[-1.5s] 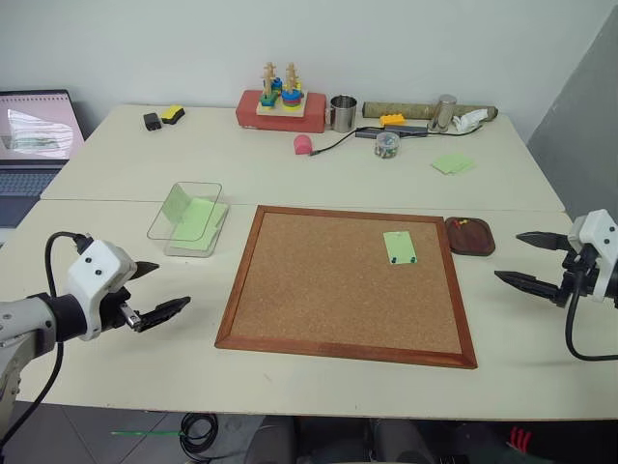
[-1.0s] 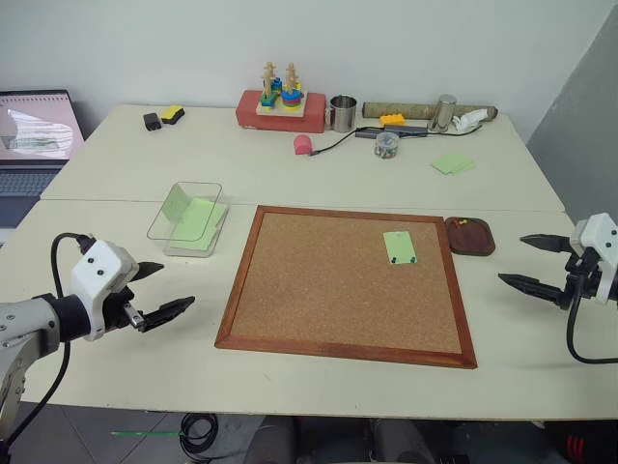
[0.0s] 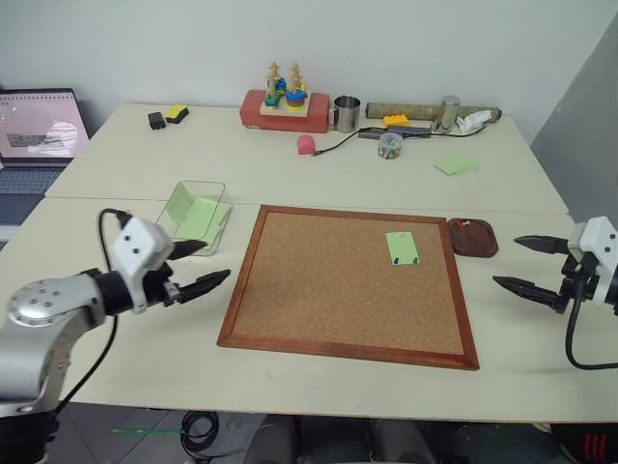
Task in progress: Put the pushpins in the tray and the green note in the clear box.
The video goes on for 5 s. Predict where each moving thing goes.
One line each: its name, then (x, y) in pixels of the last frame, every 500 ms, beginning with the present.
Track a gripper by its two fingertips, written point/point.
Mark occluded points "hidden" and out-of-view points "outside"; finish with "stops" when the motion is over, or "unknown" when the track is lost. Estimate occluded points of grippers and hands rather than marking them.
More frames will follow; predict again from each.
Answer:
left gripper: (231, 272)/(208, 244) (272, 273)/(256, 255) (313, 275)/(305, 267) (338, 276)/(334, 274) (337, 276)/(333, 274) (338, 277)/(334, 274) (339, 277)/(335, 274) stops
right gripper: (492, 277)/(514, 239) (452, 262)/(474, 230) (412, 247)/(434, 222) (389, 237)/(408, 218) (392, 234)/(400, 226) (393, 232)/(396, 229) (394, 227)/(397, 224) (418, 220)/(421, 217) (472, 220)/(476, 216) (460, 228)/(483, 213) (422, 253)/(442, 232)

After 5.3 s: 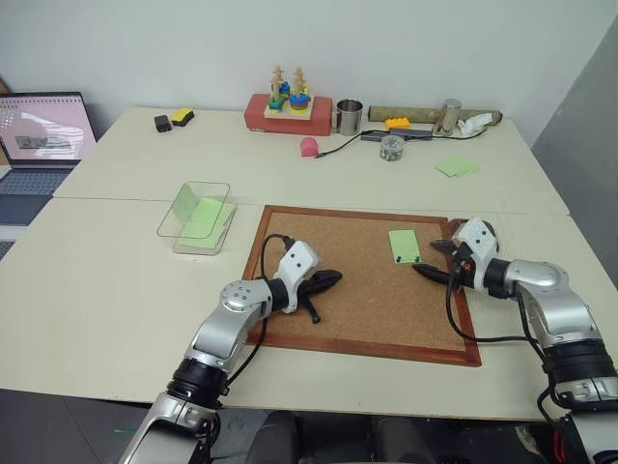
green note: (405, 246) (405, 246) (404, 246) (404, 246) (404, 246) (404, 246) (404, 246) (404, 246) (403, 230) (403, 211) (397, 194)
dark green pushpin: (417, 259) (416, 257) hidden hidden hidden hidden hidden (480, 246) hidden hidden hidden
dark blue pushpin: (399, 259) (399, 259) (399, 259) (399, 259) (399, 259) (399, 259) (399, 259) (399, 259) hidden hidden (388, 217)
left gripper: (343, 276)/(339, 273) (343, 276)/(339, 273) (343, 276)/(339, 273) (343, 276)/(339, 273) (343, 276)/(339, 273) (343, 276)/(339, 273) (343, 276)/(339, 273) (344, 276)/(340, 273) (344, 275)/(340, 272) (344, 275)/(340, 272) (345, 230)/(335, 226)
right gripper: (411, 266)/(430, 243) (413, 258)/(417, 252) (416, 250)/(420, 245) (434, 239)/(437, 237) (465, 236)/(472, 229) (445, 245)/(458, 229) (416, 255)/(430, 237) (391, 264)/(402, 250) (392, 248)/(398, 240) (392, 229)/(394, 226) (386, 220)/(388, 217)

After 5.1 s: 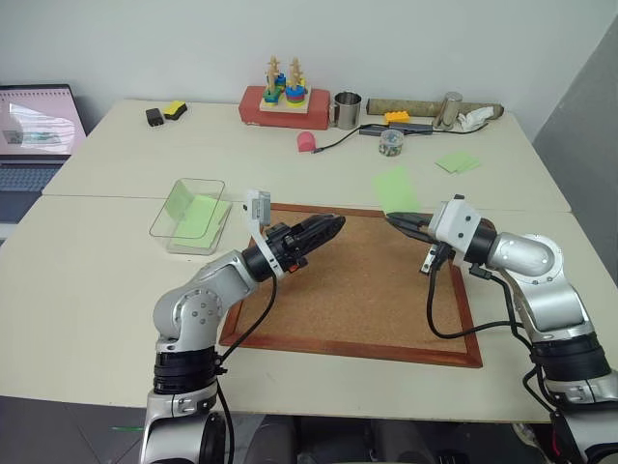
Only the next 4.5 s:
green note: (396, 190) (371, 193) (357, 204) (349, 218) (350, 227) (351, 232) (300, 210) (181, 185) (179, 204) (195, 214)
dark blue pushpin: (388, 217) (364, 224) (354, 230) (353, 225) hidden hidden (485, 246) (489, 247) (486, 246) hidden
left gripper: (346, 218)/(334, 215) (366, 212)/(351, 210) (360, 212)/(348, 214) (351, 225)/(348, 223) (353, 234)/(350, 232) (353, 240)/(351, 237) (304, 217)/(301, 215) (187, 194)/(184, 192) (172, 196)/(155, 196) (180, 252)/(154, 233)
right gripper: (385, 218)/(386, 215) (361, 226)/(362, 222) (350, 232)/(352, 228) (366, 227)/(368, 223) (447, 227)/(451, 224) (457, 230)/(474, 222) (439, 195)/(465, 167) (363, 203)/(378, 163) (346, 215)/(357, 174) (394, 232)/(404, 192)

